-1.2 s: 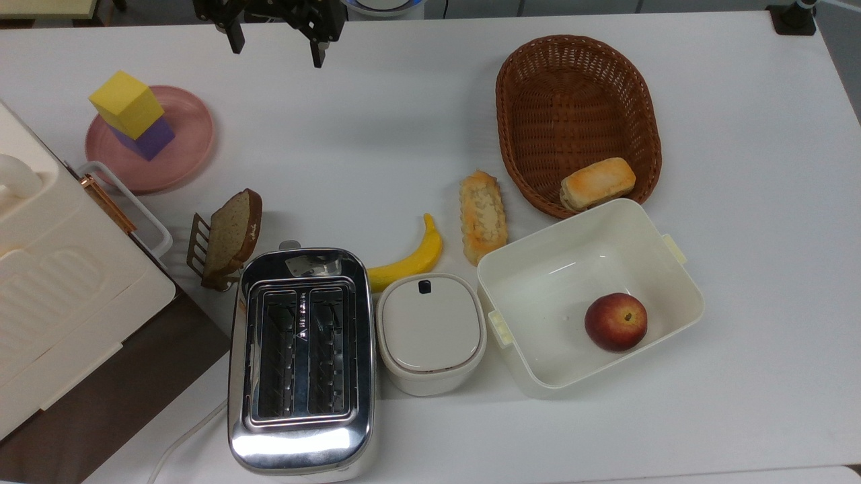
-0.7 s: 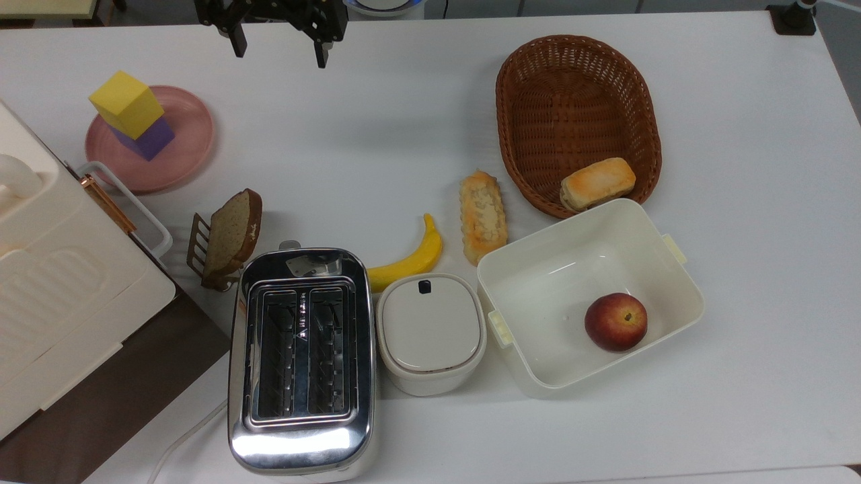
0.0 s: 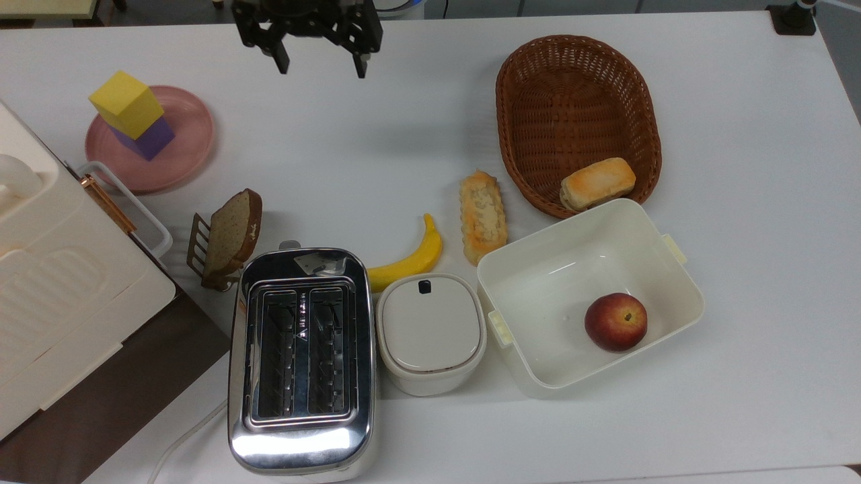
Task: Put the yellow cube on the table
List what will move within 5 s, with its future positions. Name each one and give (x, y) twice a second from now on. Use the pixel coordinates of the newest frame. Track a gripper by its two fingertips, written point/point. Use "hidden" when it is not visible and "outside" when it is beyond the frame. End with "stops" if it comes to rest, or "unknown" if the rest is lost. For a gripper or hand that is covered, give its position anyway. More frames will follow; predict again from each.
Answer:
yellow cube: (126, 104) (126, 104) (126, 104) (126, 104) (126, 104) (126, 104) (126, 104) (127, 104) (126, 108) (196, 127) (242, 154)
gripper: (287, 67)/(359, 71) (309, 94)/(378, 100) (287, 74)/(345, 103) (109, 15)/(156, 56) (46, 34)/(86, 72) (66, 54)/(114, 86) (91, 82)/(140, 109) (99, 92)/(147, 117) (111, 101)/(140, 117) (170, 116)/(205, 128) (243, 141)/(279, 150)

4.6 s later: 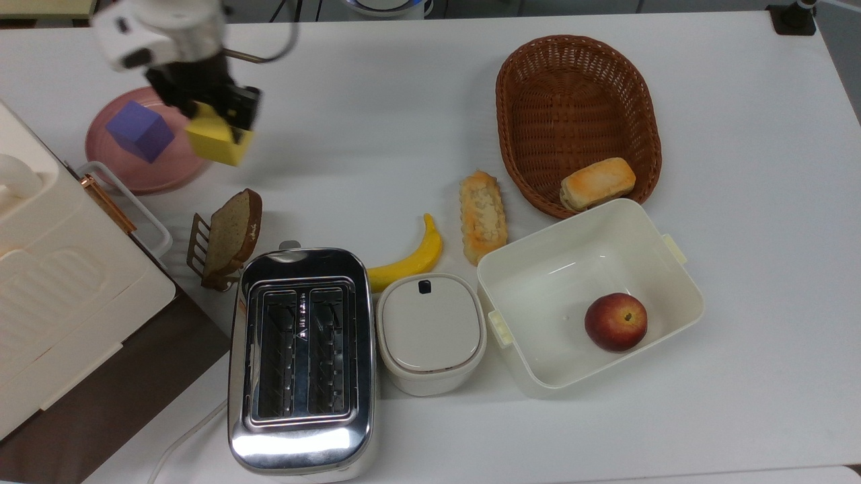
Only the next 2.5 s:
yellow cube: (219, 133) (249, 161) (252, 171) (241, 168) stops
gripper: (199, 126)/(234, 137) (242, 142)/(279, 151) (225, 134)/(286, 151) (207, 128)/(272, 147) (263, 69)/(337, 85) (249, 47)/(323, 64)

